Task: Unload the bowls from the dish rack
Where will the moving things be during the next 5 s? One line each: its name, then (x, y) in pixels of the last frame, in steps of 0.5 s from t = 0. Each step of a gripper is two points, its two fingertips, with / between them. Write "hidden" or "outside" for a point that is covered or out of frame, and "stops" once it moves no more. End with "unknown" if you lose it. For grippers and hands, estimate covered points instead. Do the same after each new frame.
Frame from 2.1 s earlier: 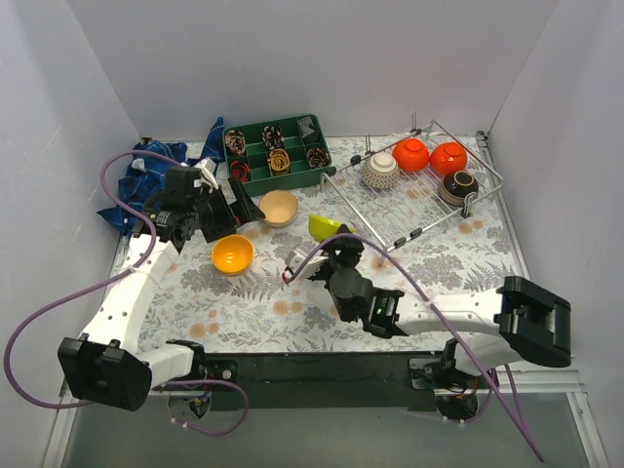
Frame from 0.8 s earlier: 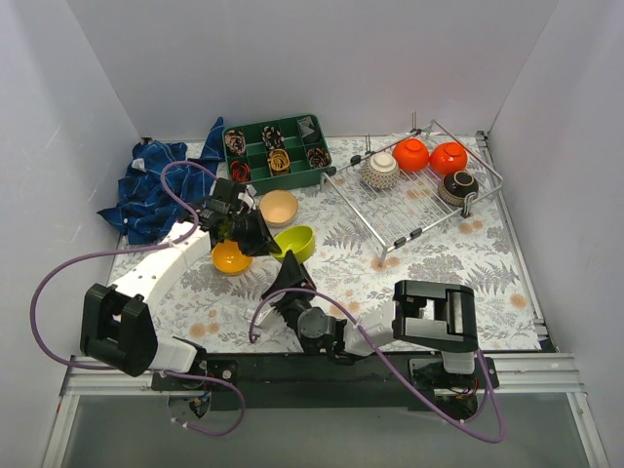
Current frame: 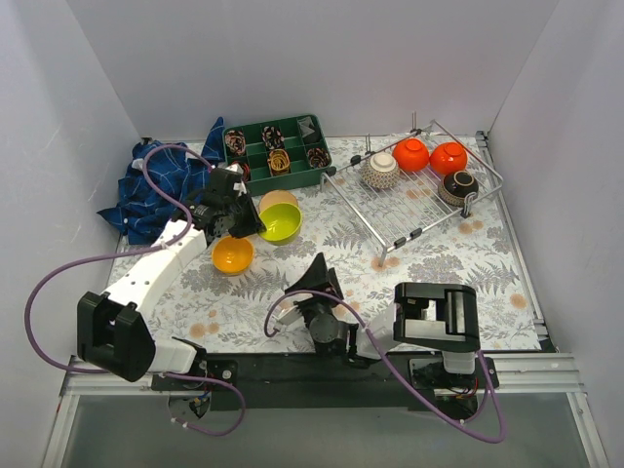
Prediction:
lime green bowl: (280, 223) (281, 237) (283, 250) stops
robot's left gripper: (262, 229)/(265, 228) (256, 250)/(258, 249) (263, 249)/(266, 249) (258, 251)/(272, 249) (249, 241)/(281, 236) (239, 225)/(271, 218) (236, 231)/(268, 223) (236, 234)/(268, 226) (235, 238)/(267, 231) stops
robot's right gripper: (329, 267)/(318, 253) (349, 265)/(344, 248) (349, 241)/(356, 223) (355, 215)/(367, 197) (362, 162)/(380, 147) (371, 98)/(403, 95) (382, 132)/(414, 125) (402, 154)/(428, 166) (386, 162)/(404, 181) (386, 162)/(399, 183) (385, 162)/(395, 180)

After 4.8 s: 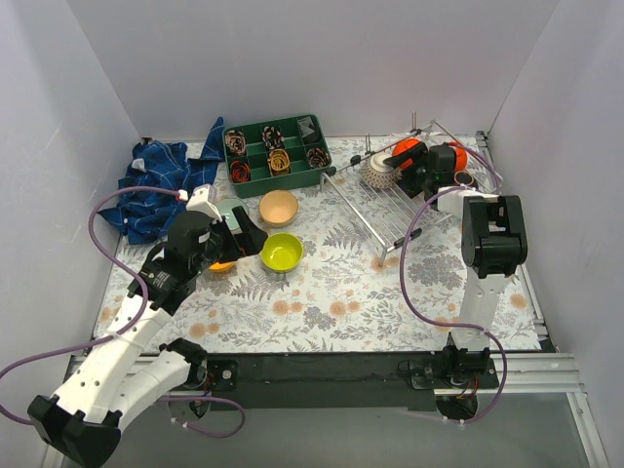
white patterned bowl: (381, 172) (380, 178) (382, 187) hidden hidden (321, 218) (321, 223) (322, 228) (322, 227) (322, 222) (314, 214)
robot's left gripper: (234, 241)/(266, 233) (234, 241)/(266, 233) (234, 239)/(266, 232) (240, 238)/(272, 230) (255, 222)/(286, 210) (279, 209)/(309, 194) (291, 223)/(318, 208) (299, 228)/(314, 220) (301, 227)/(303, 226) (300, 221)/(302, 220) (292, 214)/(294, 213)
robot's right gripper: (385, 161)/(396, 181) (388, 168)/(398, 186) (386, 175)/(402, 188) (353, 196)/(378, 185) (328, 219)/(347, 194) (318, 236)/(330, 209) (316, 242)/(322, 216) (313, 244)/(315, 219) (311, 249)/(310, 226) (312, 245)/(311, 223) (312, 244)/(313, 218)

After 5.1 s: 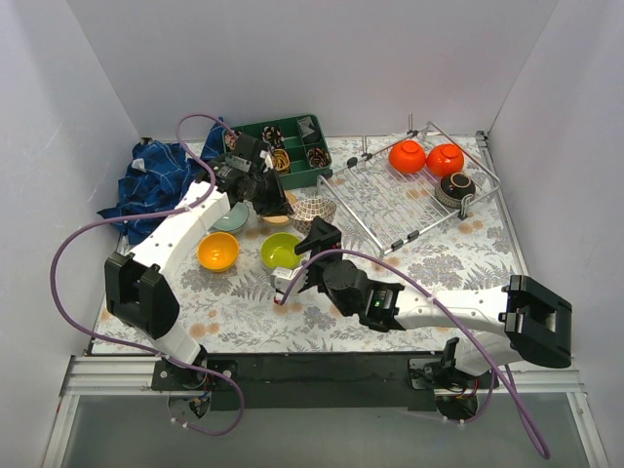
white patterned bowl: (313, 213) (283, 197) (242, 196) (231, 210) stops
robot's left gripper: (290, 212)/(292, 211) (260, 195)/(263, 194) (215, 199)/(217, 198) (209, 213)/(211, 212) (199, 212)/(227, 197) (204, 216)/(235, 199) (202, 232)/(230, 211) (202, 237)/(232, 218) (203, 241)/(234, 222) stops
robot's right gripper: (313, 244)/(314, 218) (316, 246)/(325, 218) (341, 219)/(367, 193) (362, 215)/(393, 196) (388, 205)/(421, 190) (412, 171)/(442, 156) (404, 165)/(423, 142) (402, 169)/(417, 145) (399, 169)/(414, 144) (394, 171)/(409, 147) (395, 170)/(406, 151)

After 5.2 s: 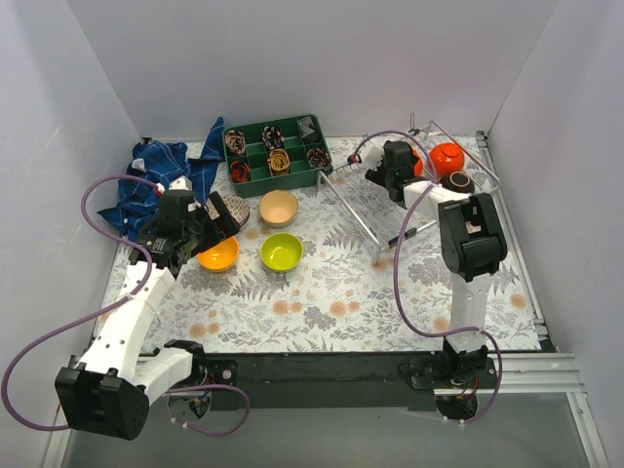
red-orange bowl: (408, 164) (402, 178) (380, 191) (349, 204) (325, 215) (316, 223) (283, 228) (247, 242) (249, 276) (250, 282) (250, 283)
robot's left gripper: (207, 241)/(238, 224) (211, 234)/(242, 218) (248, 226)/(276, 217) (291, 220)/(317, 218) (305, 223)/(320, 220) (301, 225)/(303, 224) (267, 234)/(270, 234) (227, 248)/(229, 247) (230, 295)/(232, 293) (228, 297)/(241, 285) (210, 265)/(239, 243)
robot's right gripper: (392, 175)/(405, 156) (385, 188)/(404, 172) (373, 185)/(396, 177) (343, 206)/(356, 206) (336, 207)/(342, 210) (335, 218)/(343, 221) (353, 210)/(379, 209) (382, 219)/(414, 214) (394, 213)/(428, 206) (419, 196)/(454, 192) (448, 161)/(483, 159)

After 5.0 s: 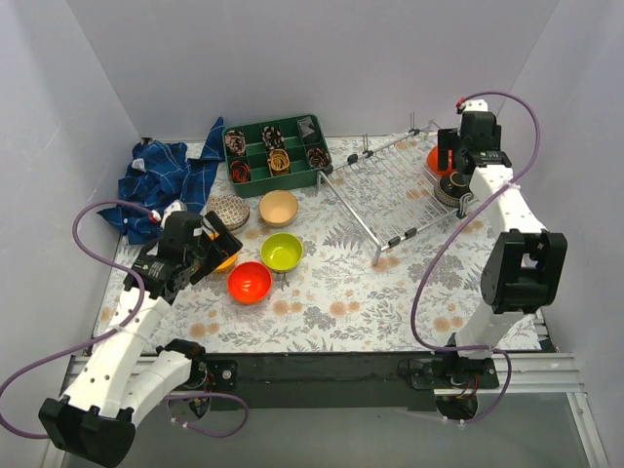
red-orange bowl: (447, 159) (447, 159) (447, 159) (447, 159) (446, 158) (439, 158) (427, 160) hidden (345, 198) (326, 217) (307, 225)
robot's left gripper: (210, 265)/(239, 243) (210, 259)/(242, 241) (212, 258)/(244, 240) (212, 258)/(244, 240) (212, 258)/(244, 241) (211, 259)/(243, 241) (212, 250)/(244, 234) (234, 234)/(263, 224) (272, 219)/(297, 217) (299, 219)/(316, 218) (298, 224)/(300, 224)
robot's right gripper: (448, 161)/(483, 159) (433, 162)/(462, 149) (423, 164)/(447, 147) (427, 159)/(449, 141) (426, 164)/(448, 146) (426, 163)/(442, 150) (404, 171)/(422, 157) (366, 165)/(389, 154) (341, 200)/(356, 196) (338, 207)/(343, 206) (334, 213)/(341, 212)

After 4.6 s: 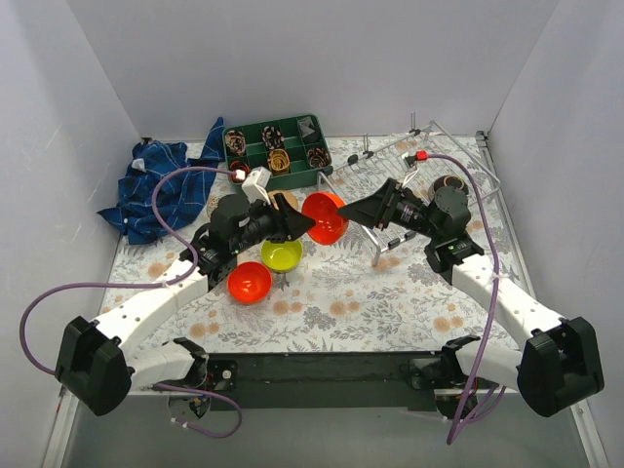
red-orange bowl: (325, 217) (302, 226) (267, 263) (250, 281) stops
dark patterned bowl: (449, 190) (449, 190) (449, 190) (449, 190) hidden (449, 190) hidden hidden (449, 189) (443, 190) (431, 192)
robot's left gripper: (303, 221)/(313, 220) (287, 228)/(289, 228) (241, 274)/(243, 273) (225, 301)/(237, 291) (219, 283)/(249, 261) (225, 266)/(257, 249) (228, 263)/(262, 250) (230, 262)/(263, 250) (228, 264)/(262, 251) (228, 262)/(262, 248) (232, 257)/(265, 244)
robot's right gripper: (338, 208)/(342, 207) (334, 215)/(344, 213) (356, 216)/(383, 210) (371, 226)/(402, 216) (410, 197)/(443, 187) (428, 197)/(458, 186) (429, 194)/(457, 182) (430, 194)/(457, 181) (431, 195)/(454, 182) (428, 197)/(450, 184) (414, 192)/(438, 181)

